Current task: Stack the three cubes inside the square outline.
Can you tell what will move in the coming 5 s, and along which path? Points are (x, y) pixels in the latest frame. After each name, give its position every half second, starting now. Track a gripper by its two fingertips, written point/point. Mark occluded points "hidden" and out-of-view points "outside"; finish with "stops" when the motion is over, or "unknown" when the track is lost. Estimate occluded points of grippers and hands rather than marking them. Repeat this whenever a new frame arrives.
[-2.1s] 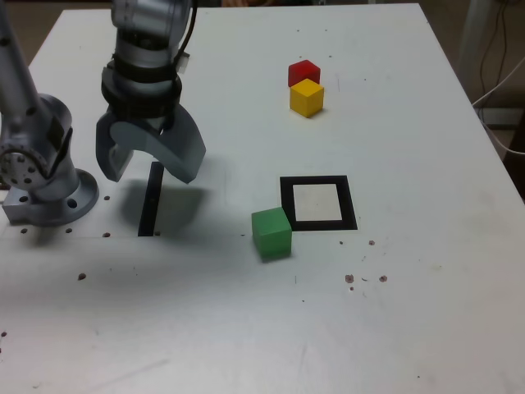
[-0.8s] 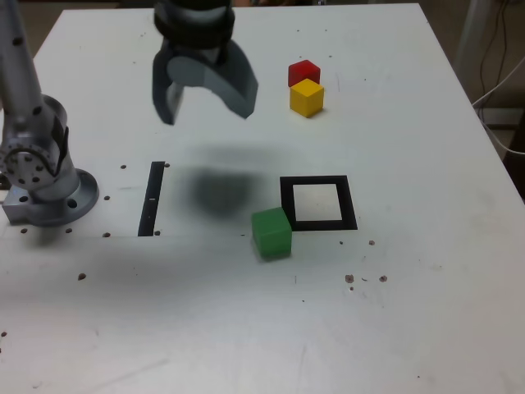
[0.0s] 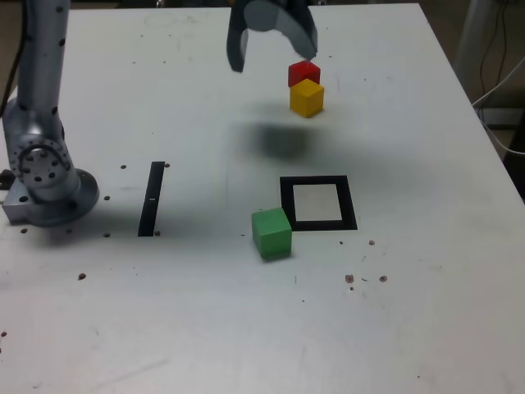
red cube: (304, 76) (304, 76) (304, 76) (304, 76) (304, 76) (303, 76) (301, 75) (299, 75) (301, 60) (305, 62) (303, 90)
gripper: (307, 78)/(244, 64) (325, 76)/(268, 63) (327, 76)/(272, 62) (336, 77)/(283, 61) (333, 87)/(284, 71) (321, 94)/(283, 82) (311, 89)/(289, 83) (311, 87)/(289, 81) (314, 72)/(292, 66) (319, 64)/(293, 59) (317, 98)/(289, 92)

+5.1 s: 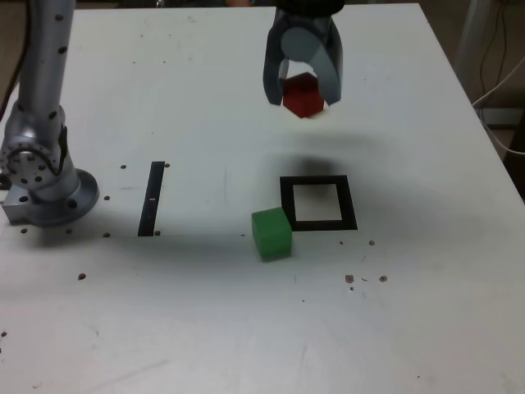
red cube: (303, 95) (303, 127) (304, 160) (305, 186) (306, 189) (308, 191) stops
gripper: (318, 107)/(289, 101) (319, 153)/(289, 146) (312, 186)/(285, 175) (324, 199)/(298, 187) (330, 205)/(304, 193) (358, 220)/(297, 191) (352, 221)/(290, 190) (345, 181)/(280, 152) (344, 116)/(279, 97) (347, 97)/(287, 81) (350, 90)/(293, 71)

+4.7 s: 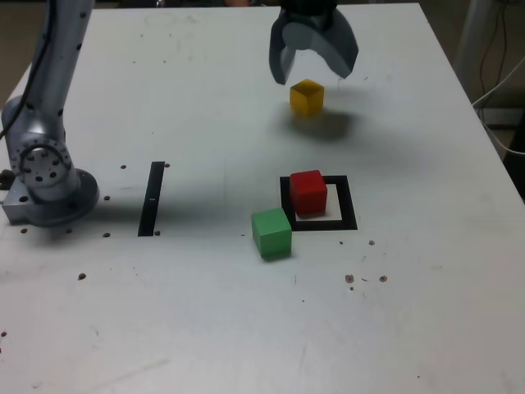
yellow cube: (307, 98) (307, 98) (307, 98) (307, 98) (305, 98) (302, 98) (298, 99) (290, 99) (281, 99) (274, 105) (279, 125)
gripper: (350, 92)/(291, 76) (355, 94)/(300, 73) (343, 104)/(296, 77) (341, 108)/(295, 81) (333, 126)/(291, 100) (309, 115)/(290, 104) (308, 115)/(291, 105) (310, 110)/(293, 99) (309, 106)/(288, 97) (287, 122)/(263, 114) (291, 147)/(264, 141)

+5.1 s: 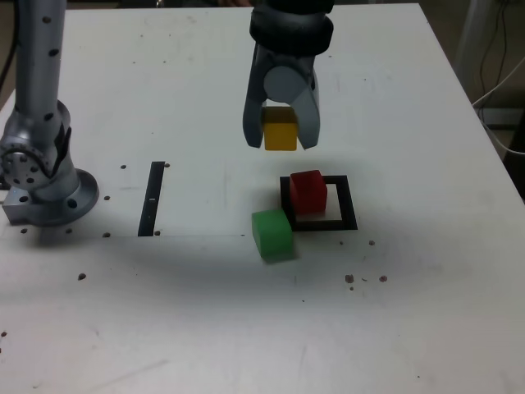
yellow cube: (281, 128) (304, 144) (306, 153) (308, 162) (308, 167) stops
gripper: (293, 149)/(266, 143) (314, 164)/(287, 160) (315, 176)/(289, 172) (339, 189)/(289, 179) (353, 191)/(284, 176) (336, 176)/(264, 163) (311, 186)/(233, 170) (300, 206)/(220, 191) (301, 234)/(224, 218) (303, 265)/(231, 248) (262, 261)/(237, 255)

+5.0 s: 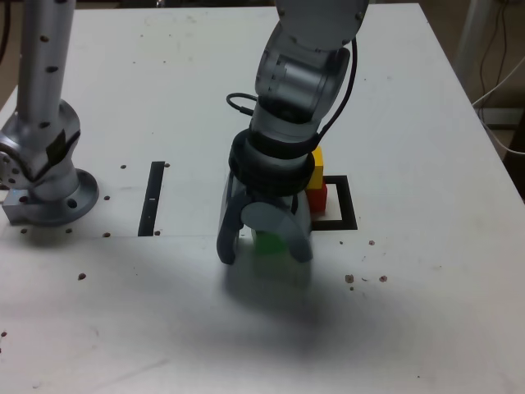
green cube: (272, 232) (261, 230) (251, 227) (260, 191) (274, 146) (288, 114) (305, 129) (309, 141) (309, 145) stops
gripper: (262, 261)/(237, 255) (260, 262)/(241, 258) (254, 260)/(235, 255) (220, 204)/(200, 199) (248, 157)/(227, 152) (295, 146)/(274, 141) (307, 161)/(287, 156) (310, 174)/(291, 168) (355, 188)/(282, 165) (351, 189)/(275, 164) (319, 134)/(239, 116)

